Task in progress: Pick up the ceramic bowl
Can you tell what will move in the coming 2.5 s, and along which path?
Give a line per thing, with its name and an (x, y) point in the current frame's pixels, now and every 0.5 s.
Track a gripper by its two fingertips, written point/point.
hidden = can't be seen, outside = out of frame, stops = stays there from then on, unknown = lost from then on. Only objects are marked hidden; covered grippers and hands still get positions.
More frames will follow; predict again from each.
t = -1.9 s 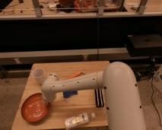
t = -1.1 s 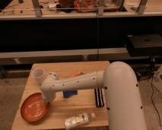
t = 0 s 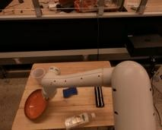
orange ceramic bowl: (36, 104) (37, 104) (38, 103) (39, 102) (40, 101) (41, 101)
robot's right gripper: (47, 99)/(46, 99) (47, 98)/(46, 98) (48, 97)/(46, 97) (48, 95)/(47, 96) (49, 94)/(48, 94) (50, 93)/(49, 94)

